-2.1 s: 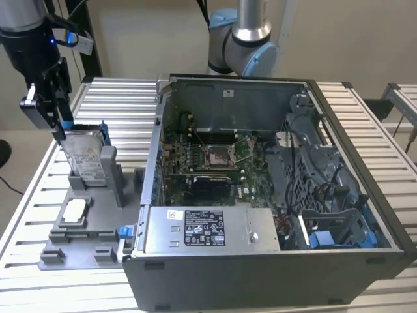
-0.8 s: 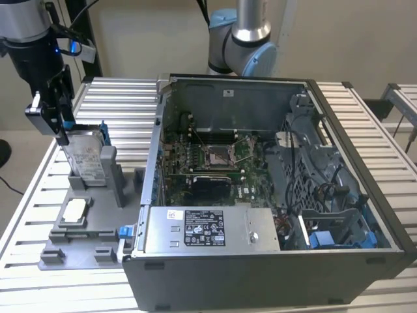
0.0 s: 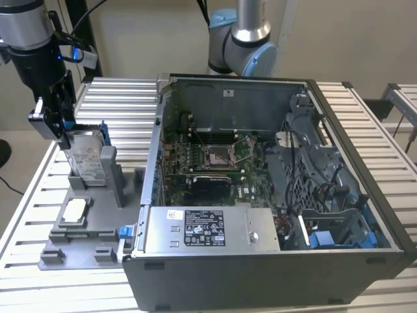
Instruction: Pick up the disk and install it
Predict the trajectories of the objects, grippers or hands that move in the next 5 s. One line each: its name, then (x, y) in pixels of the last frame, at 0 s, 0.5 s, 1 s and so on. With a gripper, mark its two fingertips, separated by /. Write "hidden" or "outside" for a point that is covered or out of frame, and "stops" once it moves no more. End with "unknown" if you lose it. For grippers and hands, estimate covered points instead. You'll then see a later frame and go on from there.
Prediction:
black two-finger gripper: (66, 149)/(74, 135) (67, 151)/(75, 137) (68, 153)/(76, 139) (69, 155)/(76, 141) (69, 156)/(77, 142) stops

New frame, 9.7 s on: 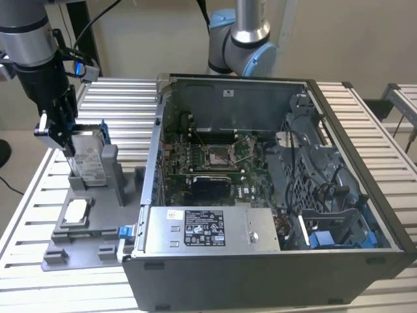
hard drive in blue caddy: (88, 156) (88, 155) (87, 153) (86, 150) (85, 147) (84, 144) (84, 141) (82, 139) (82, 136) (81, 132) (79, 127)
black two-finger gripper: (70, 156)/(74, 147) (69, 156)/(74, 147) (68, 154)/(73, 144) (67, 151)/(72, 141) (66, 148)/(70, 138) (65, 145)/(69, 135) (63, 142)/(68, 132) (62, 138)/(67, 128) (61, 135)/(65, 125) (59, 131)/(64, 121) (57, 125)/(61, 115)

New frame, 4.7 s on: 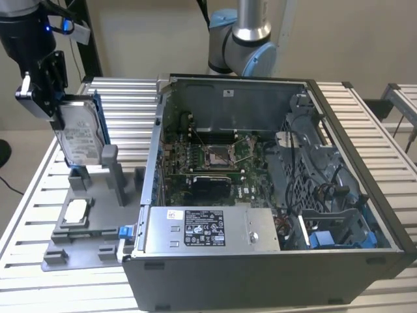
hard drive in blue caddy: (80, 131) (79, 124) (77, 117) (75, 110) (72, 102) (70, 93) (67, 85) (65, 77) (62, 68) (59, 60) (56, 51)
black two-finger gripper: (59, 129)/(63, 119) (55, 122)/(60, 112) (52, 114)/(57, 105) (49, 106)/(54, 97) (45, 97)/(51, 88) (42, 89)/(47, 80) (38, 80)/(44, 71) (35, 71)/(40, 63) (31, 62)/(37, 54) (27, 53)/(33, 45) (23, 43)/(29, 35)

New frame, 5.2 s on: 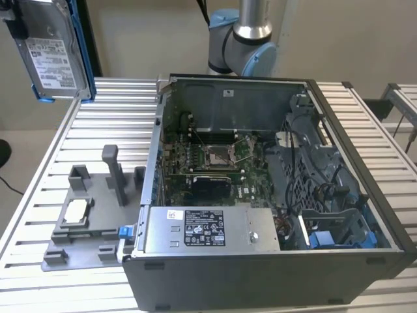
hard drive in blue caddy: (55, 48) (53, 42) (51, 38) (53, 38) (58, 38) (65, 39) (71, 39) (79, 39) (87, 40) (95, 40) (103, 40)
black two-finger gripper: (21, 38)/(27, 31) (18, 32)/(25, 26) (17, 29)/(23, 22) (18, 29)/(25, 22) (25, 29)/(31, 23) (32, 29)/(38, 23) (39, 29)/(45, 23) (48, 30)/(53, 23) (57, 30)/(62, 24) (66, 30)/(71, 24) (75, 31)/(79, 24)

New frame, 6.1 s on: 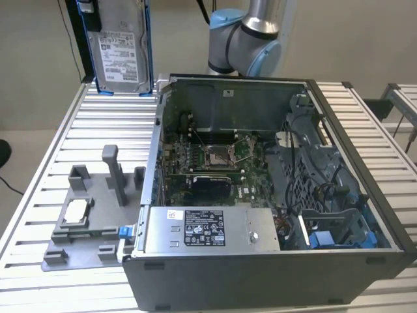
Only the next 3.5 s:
hard drive in blue caddy: (121, 41) (130, 41) (137, 42) (146, 42) (154, 43) (164, 44) (174, 45) (184, 47)
black two-finger gripper: (94, 31)/(98, 25) (105, 32)/(109, 25) (114, 32)/(117, 26) (123, 33)/(125, 26) (132, 33)/(135, 27) (142, 34)/(144, 27) (153, 35)/(154, 29) (163, 37)/(165, 30)

